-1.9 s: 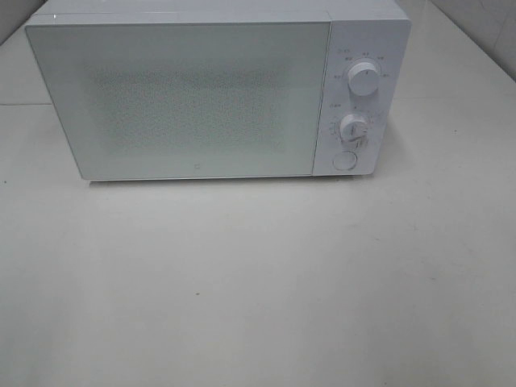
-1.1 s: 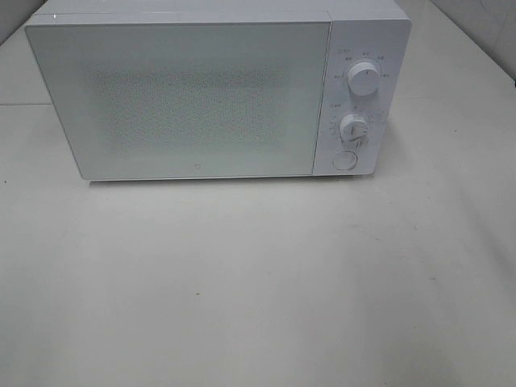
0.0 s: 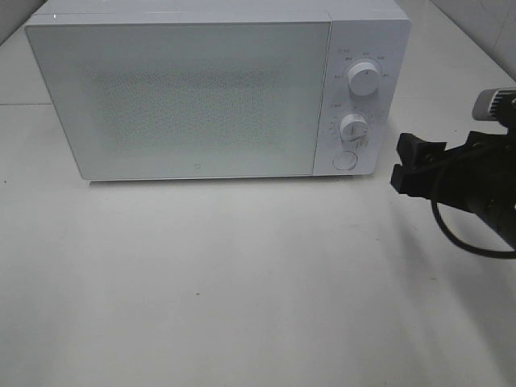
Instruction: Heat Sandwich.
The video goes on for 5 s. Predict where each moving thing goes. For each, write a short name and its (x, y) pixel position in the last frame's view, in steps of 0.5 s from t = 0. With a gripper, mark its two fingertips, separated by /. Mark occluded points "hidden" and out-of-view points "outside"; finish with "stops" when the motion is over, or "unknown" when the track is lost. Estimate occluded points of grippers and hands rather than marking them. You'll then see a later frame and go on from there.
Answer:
black robot gripper: (400, 142)/(406, 138) (375, 173)/(382, 169) (360, 190)/(367, 186) (373, 183)/(378, 181) (388, 183)/(390, 188) (390, 189)/(391, 197) (375, 194)/(376, 202) (352, 194)/(354, 202) (349, 172)/(350, 180) (344, 156)/(345, 163) (340, 159)/(340, 165)

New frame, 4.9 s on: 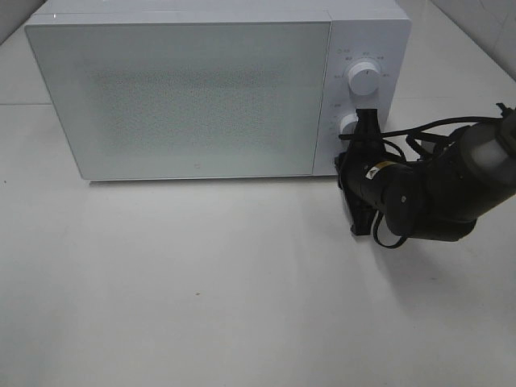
white microwave door: (188, 101) (188, 101) (186, 110) (144, 151) (109, 185) (105, 188) (101, 191) stops
black robot gripper: (339, 159)/(339, 165) (343, 158)/(344, 164) (340, 156)/(341, 163) (340, 157)/(341, 163) (340, 157)/(341, 164) (344, 158)/(345, 164) (348, 158)/(350, 164) (351, 192)/(354, 197) (352, 235)/(357, 239) (383, 228)/(391, 227) (393, 229)/(402, 225)

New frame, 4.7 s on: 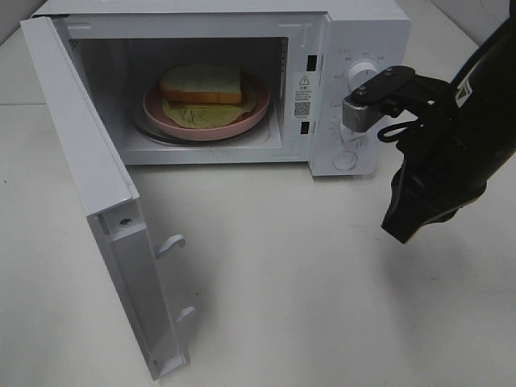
black robot gripper: (395, 226)/(404, 222) (392, 231)/(401, 227) (389, 237)/(398, 233) (378, 235)/(386, 231) (313, 189)/(320, 185) (261, 159)/(268, 155) (234, 150)/(239, 154) (219, 134)/(221, 159) (214, 124)/(215, 158) (214, 129)/(214, 138) (217, 127)/(217, 135)

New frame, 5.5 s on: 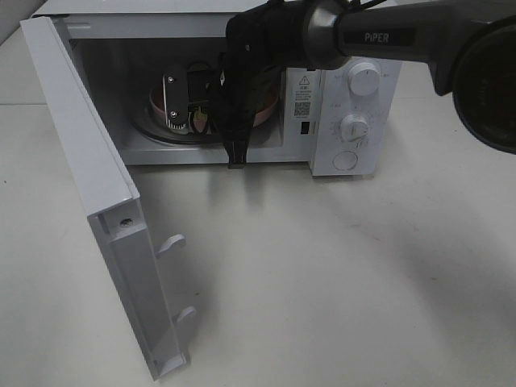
pink plate: (214, 99) (214, 106) (207, 109) (205, 119) (217, 135) (253, 150) (293, 171) (328, 177) (380, 176) (424, 169) hidden
sandwich: (212, 89) (211, 94) (204, 97) (201, 107) (211, 122) (246, 135) (289, 156) (329, 160) (384, 158) (430, 152) hidden
black robot gripper: (222, 124)/(222, 133) (228, 130)/(229, 139) (232, 132)/(234, 141) (243, 141)/(245, 150) (268, 155)/(269, 164) (315, 170)/(317, 181) (360, 193)/(362, 204) (378, 218)/(384, 236) (416, 230)/(424, 253) (456, 226)/(463, 249) outside

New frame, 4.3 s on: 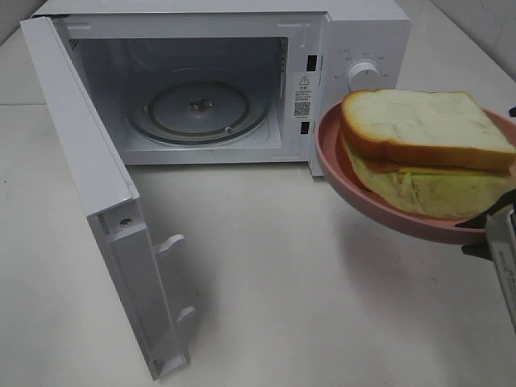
pink plate: (424, 169) hidden hidden hidden hidden hidden hidden hidden hidden (514, 249) (514, 255)
black robot gripper: (456, 226)/(463, 249) outside outside outside outside outside (514, 211)/(514, 220) (509, 220)/(509, 230) (501, 231)/(500, 241) (488, 243)/(487, 253) (480, 249)/(473, 262)

